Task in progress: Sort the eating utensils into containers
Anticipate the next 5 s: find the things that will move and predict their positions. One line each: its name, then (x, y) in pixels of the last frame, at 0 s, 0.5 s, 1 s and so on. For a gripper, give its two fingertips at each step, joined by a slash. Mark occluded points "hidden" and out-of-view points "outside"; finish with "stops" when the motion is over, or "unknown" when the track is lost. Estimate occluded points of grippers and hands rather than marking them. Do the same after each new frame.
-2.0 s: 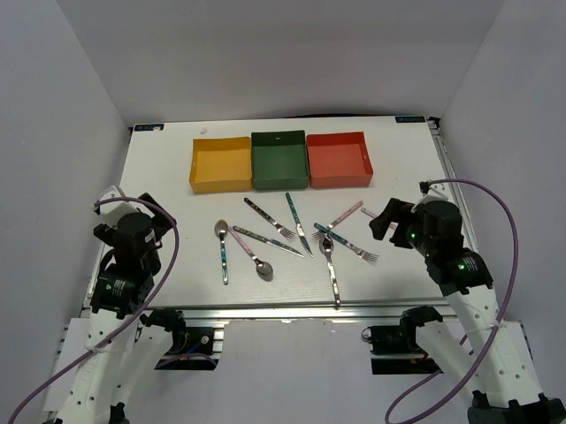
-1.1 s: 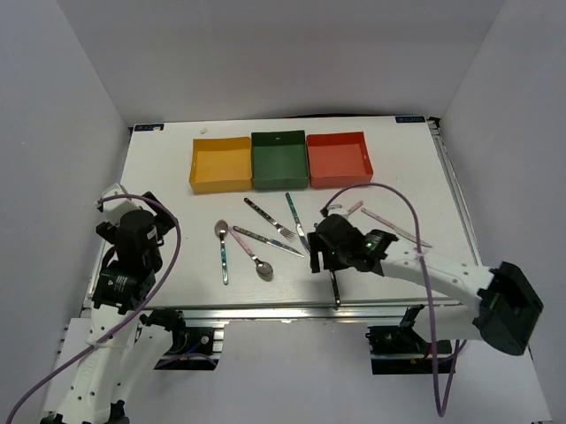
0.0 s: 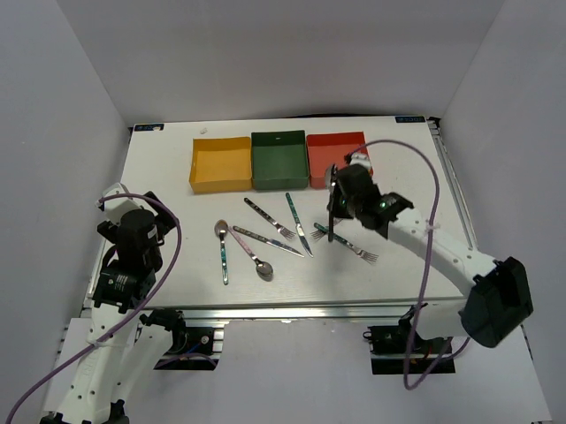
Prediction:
spoon with dark patterned handle: (332, 199) (333, 136) (336, 158) hidden (337, 161) stops
spoon with green handle: (223, 249) (223, 249) (223, 249) (223, 249) (223, 249) (224, 249) (233, 244) (247, 248) (269, 220) (329, 147) (340, 160)
robot's left gripper: (133, 226)/(162, 207) (135, 225)/(164, 207) (136, 225)/(166, 207) (147, 225)/(176, 210) (206, 265)/(231, 257) (224, 254)/(224, 254) (236, 250)/(236, 250) (249, 253)/(249, 253) (223, 239)/(247, 232) (218, 244)/(244, 238) (212, 245)/(239, 240)
robot's right gripper: (330, 207)/(332, 207) (332, 135)/(333, 136) (329, 143)/(338, 151) (273, 155)/(299, 158) (292, 215)/(319, 212) (291, 228)/(317, 224) (253, 239)/(271, 239) (235, 236)/(247, 237) (279, 191)/(279, 191) (341, 134)/(342, 134) (332, 145)/(350, 155)

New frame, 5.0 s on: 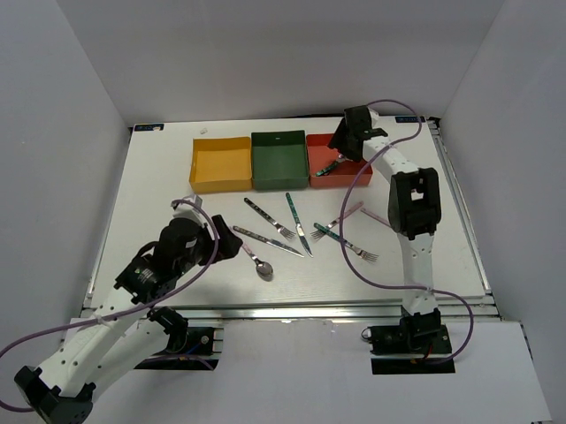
spoon with pink handle: (253, 255) (253, 255) (251, 254) (242, 259) (316, 186) (343, 160) (337, 163) stops
fork with green handle: (347, 243) (347, 243) hidden hidden (347, 243) (347, 243) (347, 243) (346, 243) (341, 245) (329, 229) (275, 152)
robot's left gripper: (214, 246)/(240, 240) (165, 225)/(197, 213) (146, 229)/(176, 212) stops
robot's right gripper: (332, 147)/(349, 156) (279, 171)/(301, 166) (236, 252)/(251, 240) (228, 263)/(229, 262) (340, 147)/(341, 147) (344, 152)/(345, 153) (333, 143)/(353, 156) (324, 233)/(344, 225) (334, 243)/(339, 240) (311, 204)/(313, 203) (273, 157)/(275, 156)

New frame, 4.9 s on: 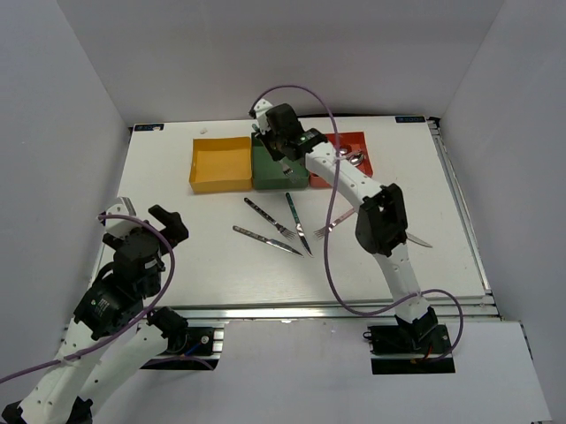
fork with green handle: (274, 152) (277, 153) (280, 131) (278, 143) (279, 151) (280, 157) (282, 162) stops
fork with pink handle: (340, 219) (340, 219) (340, 219) (340, 219) (340, 219) (340, 219) (340, 219) (340, 221) (334, 217) (290, 161) (281, 158)
robot's right gripper: (272, 150)/(274, 149) (277, 153)/(278, 152) (278, 130)/(280, 128) (275, 144)/(276, 143) (280, 159)/(281, 158) (272, 146)/(291, 131) (332, 181)/(357, 189) (343, 213)/(349, 216) (342, 225)/(343, 226) (272, 135)/(273, 134) (280, 149)/(281, 147)

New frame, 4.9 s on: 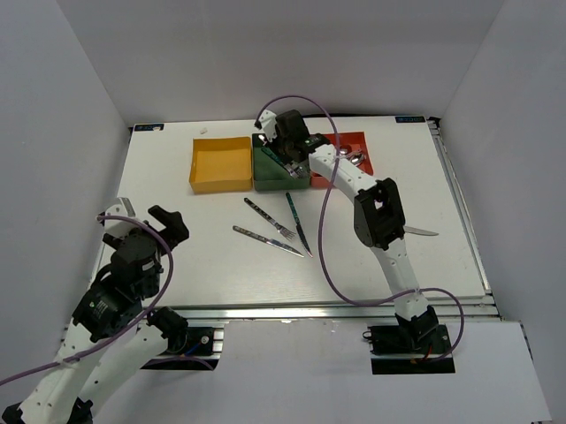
fork with dark patterned handle: (270, 219) (270, 219) (270, 219) (270, 219) (263, 219) (260, 224) (282, 181) (281, 173) (281, 165) stops
robot's left gripper: (148, 228)/(177, 212) (157, 225)/(188, 211) (230, 226)/(257, 213) (255, 223)/(274, 212) (258, 220)/(262, 218) (256, 225)/(259, 223) (278, 175)/(280, 173) (280, 154)/(283, 152) (265, 154)/(284, 134) (213, 199)/(240, 187) (204, 240)/(231, 229)
robot's right gripper: (280, 154)/(281, 153) (273, 151)/(291, 133) (328, 181)/(357, 177) (335, 214)/(363, 210) (337, 219)/(365, 215) (339, 219)/(367, 215) (344, 214)/(373, 213) (346, 215)/(375, 214) (333, 221)/(360, 218) (298, 226)/(316, 222) (292, 215)/(294, 214)

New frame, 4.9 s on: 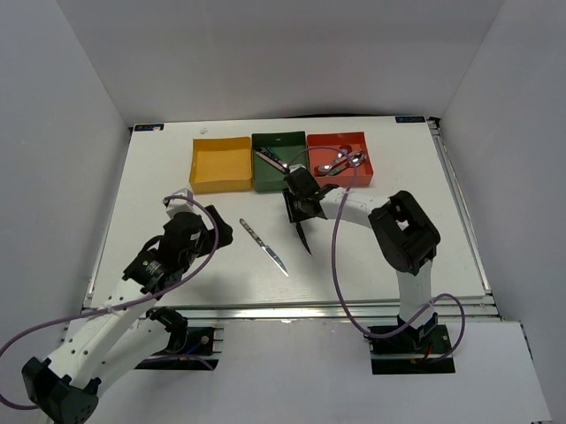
knife with green handle: (298, 224) (288, 234) (264, 207) (239, 179) (217, 153) (213, 149) (219, 159) (223, 164) stops
knife with dark patterned handle: (264, 246) (264, 246) (264, 246) (264, 246) (264, 246) (264, 246) (264, 246) (265, 247) (266, 248) (253, 243) (232, 187)
robot's left gripper: (203, 238)/(230, 228) (221, 243)/(244, 232) (250, 229)/(264, 217) (258, 222)/(260, 220) (213, 166)/(214, 165) (198, 127)/(199, 126) (200, 149)/(212, 135) (179, 126)/(199, 106) (186, 203)/(207, 188) (231, 218)/(244, 207) (234, 199)/(236, 197)
robot's right gripper: (291, 217)/(300, 215) (289, 230)/(289, 230) (269, 227)/(269, 227) (260, 236)/(260, 236) (276, 221)/(302, 213) (298, 234)/(324, 226) (291, 241)/(316, 231) (253, 245)/(271, 232) (255, 239)/(255, 239) (243, 222)/(244, 222) (247, 230)/(271, 217)

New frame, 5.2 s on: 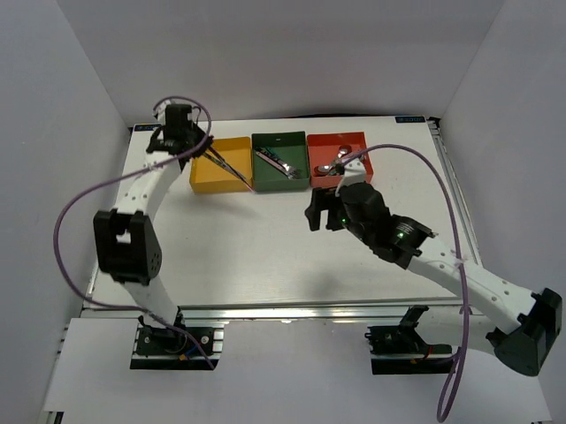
knife with pink handle: (400, 226) hidden (400, 226) (400, 226) (401, 223) (403, 233) (282, 158) (237, 145) (226, 140) (227, 153) (223, 167)
robot's left gripper: (208, 143)/(210, 141) (205, 132)/(212, 124) (195, 131)/(214, 112) (173, 205)/(198, 191) (179, 223)/(205, 211) (180, 223)/(206, 212) (170, 219)/(197, 206) (129, 221)/(156, 201) (136, 221)/(164, 202) stops
robot's right gripper: (306, 211)/(334, 205) (321, 222)/(349, 217) (340, 212)/(368, 213) (372, 205)/(393, 219) (372, 217)/(382, 233) (377, 230)/(377, 230) (346, 200)/(346, 201) (248, 163)/(249, 163) (245, 162)/(246, 161) (237, 158)/(238, 157) (234, 171)/(252, 156)

